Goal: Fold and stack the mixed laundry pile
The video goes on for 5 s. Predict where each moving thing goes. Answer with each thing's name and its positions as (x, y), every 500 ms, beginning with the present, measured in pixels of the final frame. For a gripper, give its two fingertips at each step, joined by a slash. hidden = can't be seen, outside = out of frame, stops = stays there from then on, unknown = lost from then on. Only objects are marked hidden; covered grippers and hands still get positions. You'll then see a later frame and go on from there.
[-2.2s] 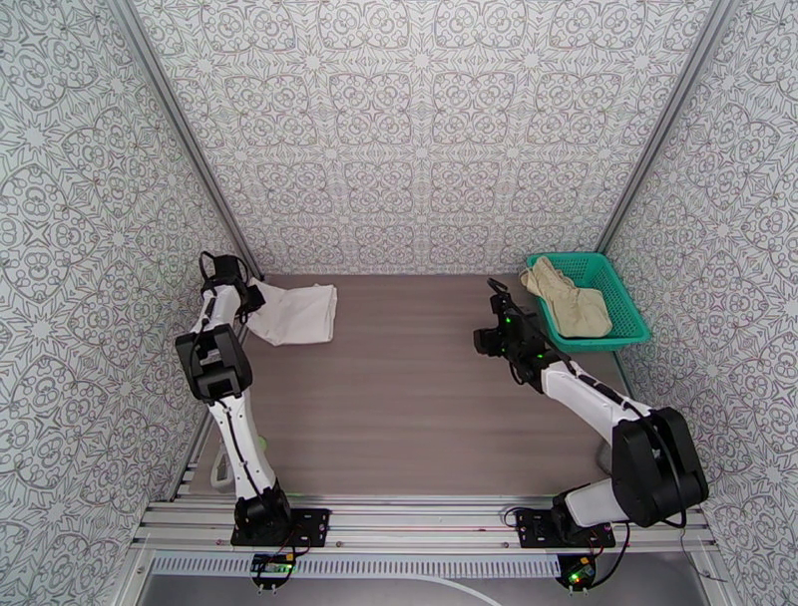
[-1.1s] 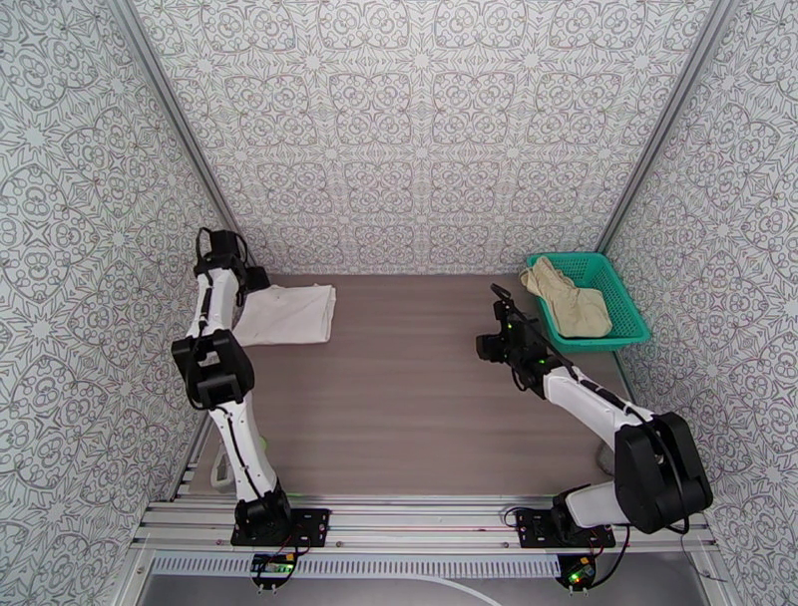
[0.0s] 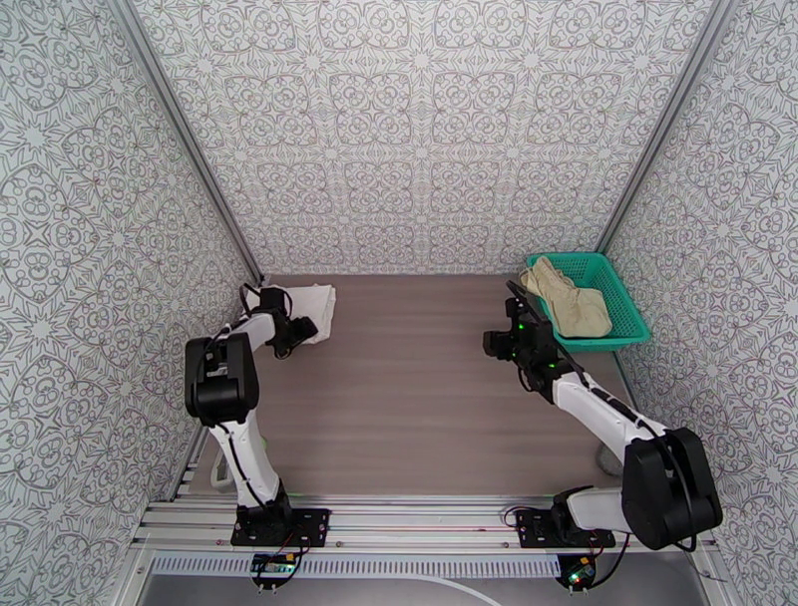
beige drawstring shorts: (570, 303) (570, 303) (570, 303) (570, 303) (570, 303) (571, 304) (571, 304) (572, 304) (572, 299) (562, 283) (479, 310)
left gripper: (308, 320)/(315, 334) (305, 313)/(312, 325) (324, 313)/(331, 327) (339, 326)/(345, 341) (351, 340)/(360, 355) (366, 341)/(381, 356) (380, 342)/(401, 357) (387, 335)/(408, 348) (387, 334)/(408, 347) (378, 334)/(399, 347) (360, 325)/(383, 339)
right gripper: (484, 344)/(495, 334) (486, 343)/(497, 333) (488, 343)/(499, 333) (491, 343)/(502, 332) (505, 335)/(515, 323) (532, 315)/(543, 303) (559, 296)/(571, 282) (562, 301)/(571, 291) (570, 293)/(574, 288) (551, 264)/(556, 259) (484, 282)/(488, 275)

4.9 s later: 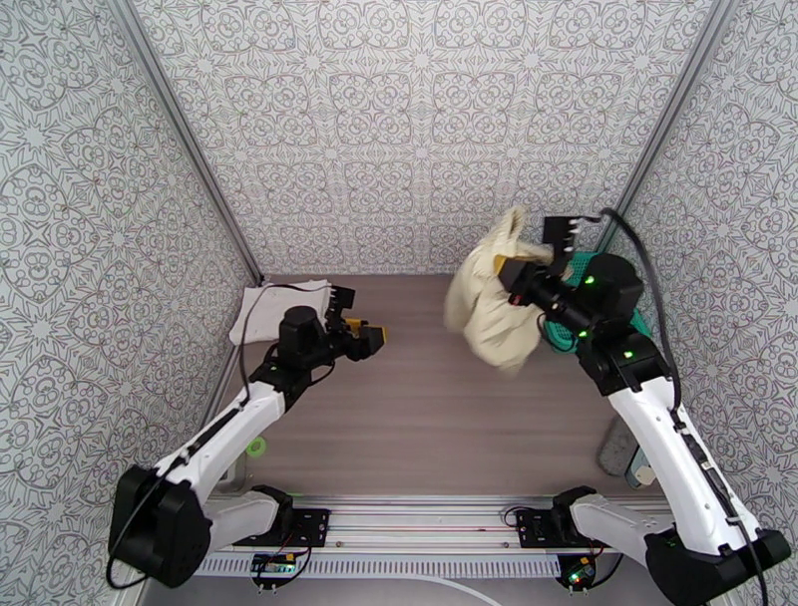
beige drawstring shorts: (497, 293) (407, 377) (408, 378) (408, 378) (408, 378) (408, 378) (408, 378) (417, 341) (411, 340) (403, 347) (404, 353)
left gripper: (363, 323)/(385, 337) (350, 335)/(374, 349) (359, 354)/(379, 364) (362, 371)/(380, 381) (367, 384)/(383, 394) (358, 367)/(370, 375) (342, 374)/(350, 388) (335, 326)/(339, 332) (340, 340)/(344, 345) (346, 365)/(350, 370) (346, 370)/(349, 375)
right gripper: (496, 266)/(501, 259) (433, 345)/(436, 339) (445, 337)/(453, 327) (456, 358)/(466, 347) (468, 372)/(479, 359) (449, 329)/(459, 318) (435, 343)/(444, 330) (448, 288)/(452, 282) (461, 311)/(464, 306) (473, 347)/(475, 342) (473, 355)/(476, 350)

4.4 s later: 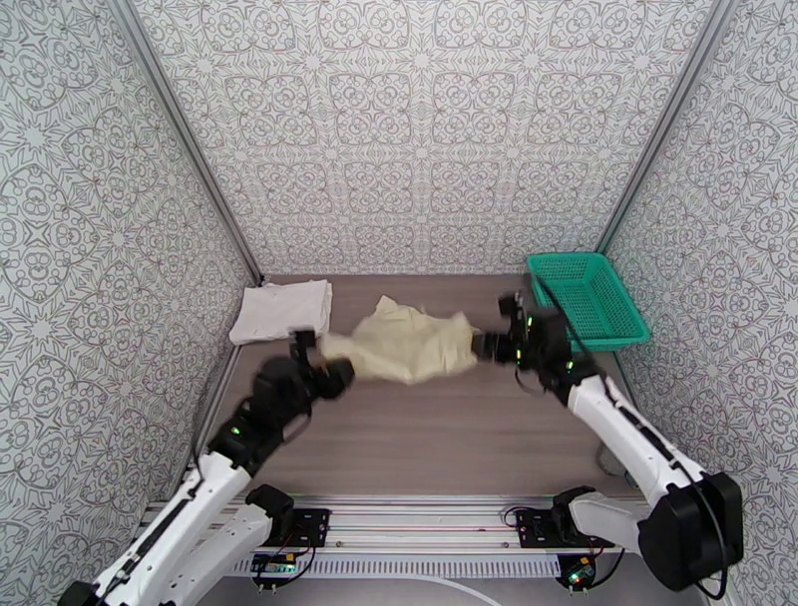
beige drawstring shorts: (403, 345) (404, 352) (406, 359) (409, 367) (415, 378) (416, 379) (416, 379) (416, 379) (415, 379) (415, 372) (415, 351)
left gripper: (347, 364)/(350, 369) (346, 369)/(349, 374) (345, 375)/(348, 380) (341, 380)/(344, 385) (334, 384)/(338, 390) (332, 388)/(340, 405) (337, 378)/(348, 393) (339, 373)/(348, 387) (339, 375)/(345, 388) (336, 361)/(341, 370) (334, 326)/(336, 331)
right gripper: (473, 345)/(475, 340) (473, 353)/(476, 348) (473, 361)/(476, 356) (476, 374)/(480, 370) (485, 397)/(489, 393) (484, 399)/(509, 419) (466, 362)/(495, 377) (465, 363)/(487, 372) (461, 375)/(474, 382) (479, 368)/(486, 368) (493, 341)/(497, 336)

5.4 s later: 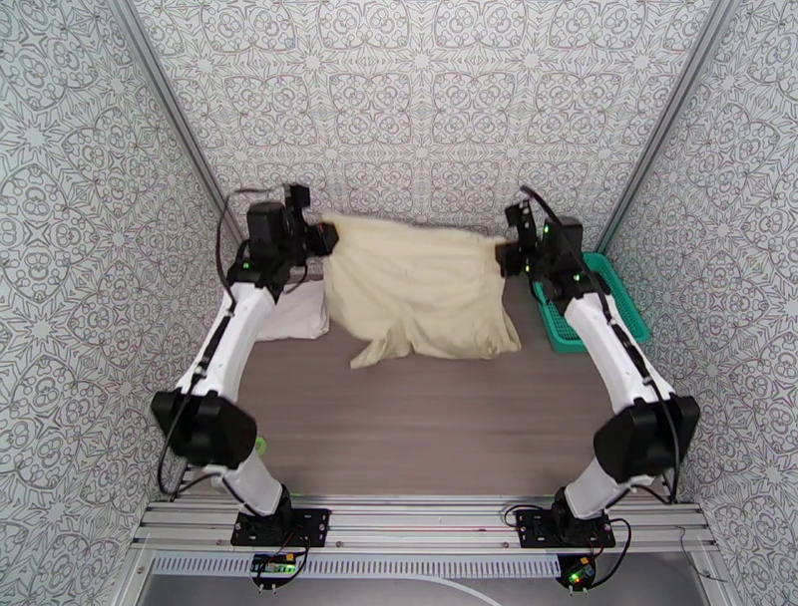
beige drawstring shorts: (419, 289) (411, 254) (418, 338) (420, 360) (420, 361) (421, 364) (421, 367) (421, 367) (418, 351) (418, 357) (425, 389)
left gripper: (332, 228)/(334, 233) (319, 228)/(322, 233) (322, 333)/(344, 340) (338, 351)/(357, 360) (351, 349)/(361, 360) (345, 374)/(349, 387) (344, 387)/(354, 399) (350, 399)/(359, 414) (344, 356)/(346, 361) (336, 349)/(341, 359) (342, 402)/(341, 422)
right gripper: (496, 254)/(499, 249) (500, 239)/(504, 234) (499, 326)/(514, 311) (486, 363)/(501, 357) (476, 383)/(487, 387) (489, 409)/(495, 414) (491, 431)/(503, 439) (479, 423)/(504, 446) (482, 377)/(490, 385) (494, 376)/(505, 385) (500, 438)/(524, 458)

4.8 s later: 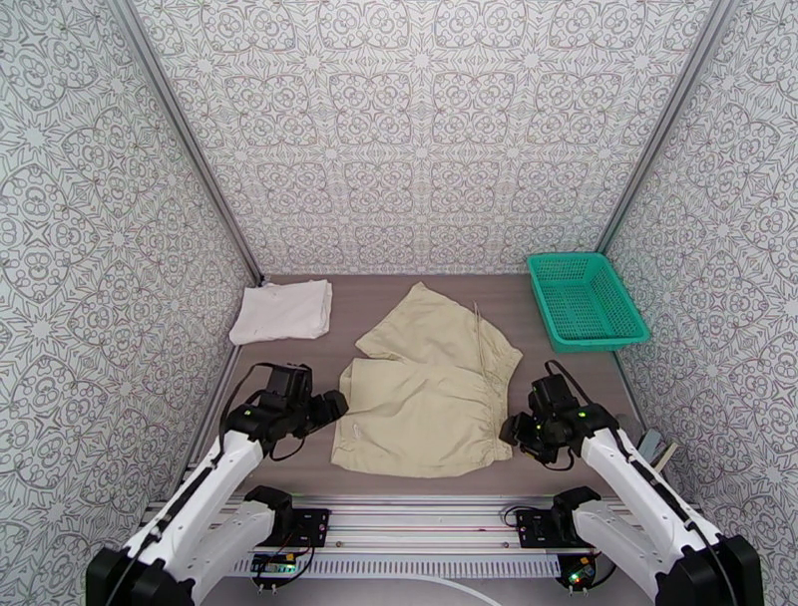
beige drawstring shorts: (425, 389) (425, 389) (427, 385) (433, 367) (435, 347) (432, 331) (434, 333) stops
left gripper: (338, 393)/(347, 409) (347, 417)/(333, 443) (349, 427)/(332, 447) (347, 384)/(342, 395) (352, 325)/(353, 330) (371, 271)/(372, 275) (384, 271)/(386, 277) (382, 273)/(387, 283) (385, 300)/(393, 314) (383, 326)/(388, 340) (377, 340)/(380, 355)
right gripper: (501, 434)/(525, 453) (499, 445)/(523, 465) (501, 448)/(519, 465) (507, 426)/(515, 435) (513, 390)/(515, 394) (519, 342)/(522, 347) (511, 332)/(519, 343) (495, 320)/(506, 331) (456, 324)/(469, 332) (438, 318)/(450, 325) (446, 304)/(457, 310)

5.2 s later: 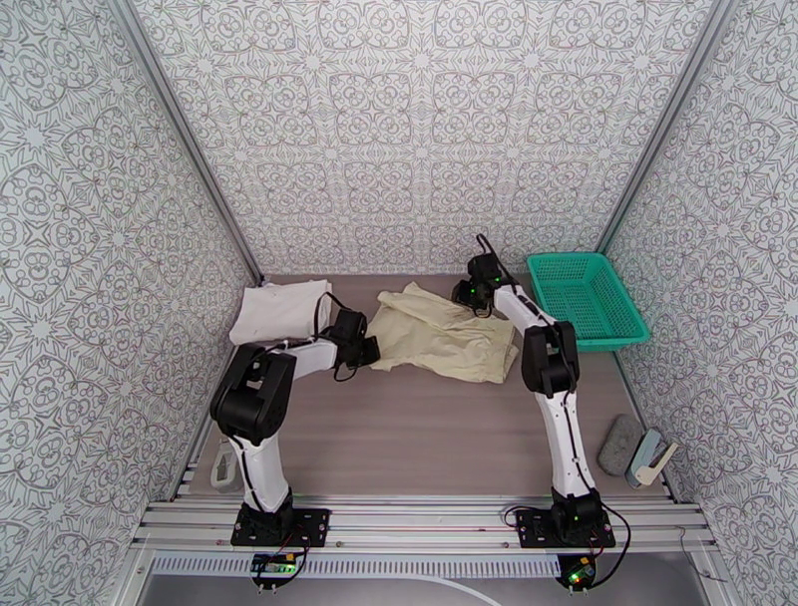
beige drawstring shorts: (438, 337) (436, 337) (434, 340) (432, 361) (431, 377) stops
left gripper: (375, 345)/(378, 360) (369, 331)/(374, 346) (387, 323)/(392, 338) (373, 364)/(376, 379) (374, 352)/(379, 367) (389, 342)/(392, 353) (405, 335)/(408, 342) (411, 318)/(415, 324) (410, 315)/(416, 328) (424, 345)/(430, 360) (424, 352)/(429, 367)
right gripper: (453, 298)/(464, 304) (471, 318)/(483, 324) (478, 350)/(486, 355) (478, 376)/(486, 381) (480, 373)/(488, 378) (480, 366)/(488, 371) (479, 362)/(486, 367) (491, 357)/(502, 364) (498, 370)/(525, 387) (498, 392)/(527, 416) (499, 394)/(520, 413)

